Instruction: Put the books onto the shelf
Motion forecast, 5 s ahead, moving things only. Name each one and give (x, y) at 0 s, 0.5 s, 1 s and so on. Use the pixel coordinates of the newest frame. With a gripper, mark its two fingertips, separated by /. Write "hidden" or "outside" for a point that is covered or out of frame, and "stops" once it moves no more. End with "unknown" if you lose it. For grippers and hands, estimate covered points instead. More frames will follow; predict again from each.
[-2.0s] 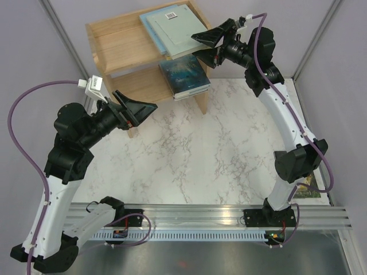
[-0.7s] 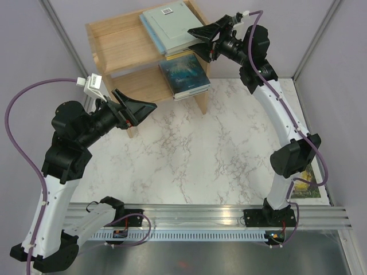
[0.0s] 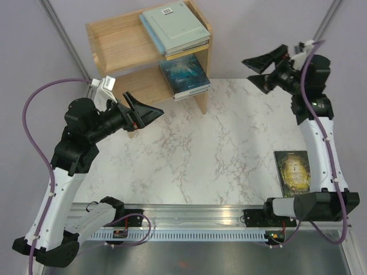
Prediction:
dark green and gold book: (296, 174) (296, 174) (296, 174) (295, 173) (267, 174) (248, 183) (247, 182) (237, 179) (215, 172) (207, 170) (203, 166)
robot's left gripper: (151, 114)/(162, 110) (160, 134)/(170, 130) (159, 138)/(170, 134) (158, 139)/(169, 136) (158, 140)/(169, 136) (164, 164)/(176, 160) (181, 168)/(194, 165) (184, 164)/(197, 161) (181, 182)/(195, 178) (196, 181)/(204, 176) (198, 177)/(199, 177)
robot's right gripper: (243, 61)/(248, 76) (298, 134)/(306, 153) (308, 153)/(318, 171) (305, 157)/(313, 174) (275, 141)/(283, 157) (238, 142)/(248, 158) (266, 163)/(278, 180) (247, 164)/(257, 181) (227, 163)/(237, 179) (214, 165)/(223, 179) (211, 164)/(221, 179)

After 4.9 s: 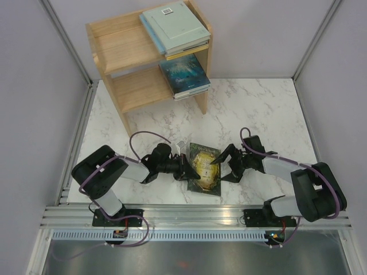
dark green and gold book: (205, 169) (192, 149) (185, 136) (179, 124) (173, 113) (178, 94) (180, 79) (184, 72) (186, 77) stops
robot's left gripper: (199, 178)/(200, 177) (189, 159)/(189, 159) (182, 144)/(182, 143) (174, 129)/(174, 128) (170, 121)/(170, 119) (164, 134)/(166, 122) (156, 140)/(160, 129) stops
robot's right gripper: (211, 164)/(221, 179) (204, 149)/(215, 162) (197, 132)/(203, 143) (191, 115)/(193, 122) (182, 119)/(184, 124) (188, 101)/(189, 103) (188, 80)/(189, 82) (196, 66)/(198, 78) (202, 78)/(205, 96) (203, 82)/(206, 96) (204, 88)/(205, 92)

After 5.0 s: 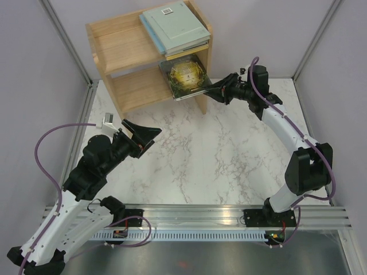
robot's left gripper: (154, 140)/(160, 129) (153, 140)/(159, 130) (150, 140)/(158, 130) (132, 130)/(150, 122) (112, 152)/(129, 143) (110, 145)/(127, 138) (116, 133)/(133, 129) (121, 134)/(139, 133) stops
robot's right gripper: (204, 88)/(205, 92) (201, 82)/(202, 85) (200, 69)/(202, 87) (215, 83)/(220, 98) (234, 127)/(246, 133) (238, 134)/(252, 139) (237, 141)/(252, 145) (239, 140)/(257, 141) (248, 146)/(267, 147) (251, 131)/(270, 133) (251, 130)/(270, 133)

